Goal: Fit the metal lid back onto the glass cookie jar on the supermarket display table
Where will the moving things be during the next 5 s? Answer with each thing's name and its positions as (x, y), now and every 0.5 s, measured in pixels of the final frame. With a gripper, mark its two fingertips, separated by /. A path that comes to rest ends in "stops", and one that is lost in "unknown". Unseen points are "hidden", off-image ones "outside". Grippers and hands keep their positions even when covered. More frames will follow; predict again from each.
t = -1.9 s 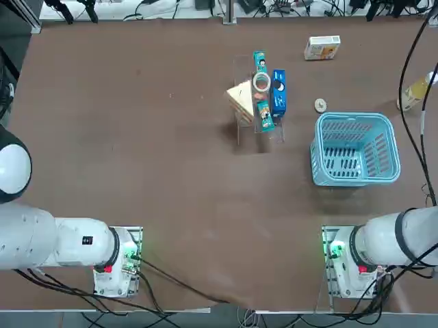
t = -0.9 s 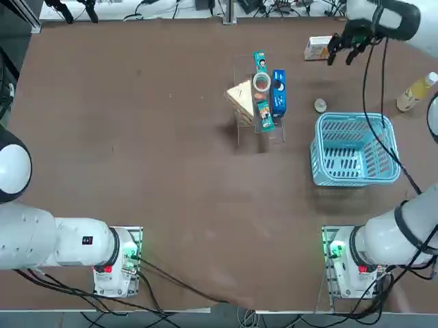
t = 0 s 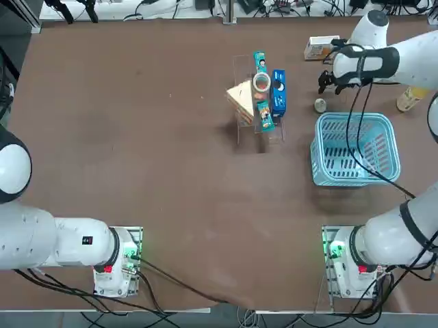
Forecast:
small round metal lid: (320, 105) (320, 105) (320, 105) (320, 105) (321, 103) (320, 88) (309, 66) (287, 71) (266, 77) (260, 80) (260, 82)
right gripper: (320, 94)/(337, 94) (317, 100)/(333, 100) (314, 105)/(329, 105) (315, 107)/(327, 107) (317, 105)/(325, 105) (316, 89)/(324, 89) (305, 66)/(313, 68) (283, 71)/(291, 73) (261, 76)/(270, 79) (256, 78)/(264, 81) (257, 79)/(264, 83)

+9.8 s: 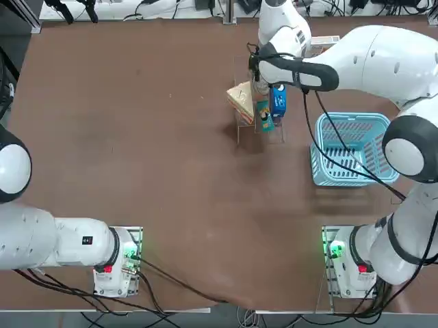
right gripper: (257, 81)/(270, 87) (256, 73)/(272, 79) (261, 53)/(278, 61) (294, 38)/(315, 44) (332, 35)/(357, 36) (355, 36)/(382, 33) (366, 32)/(393, 26) (368, 35)/(395, 29) (368, 31)/(395, 26) (369, 25)/(395, 21) (369, 18)/(395, 16)

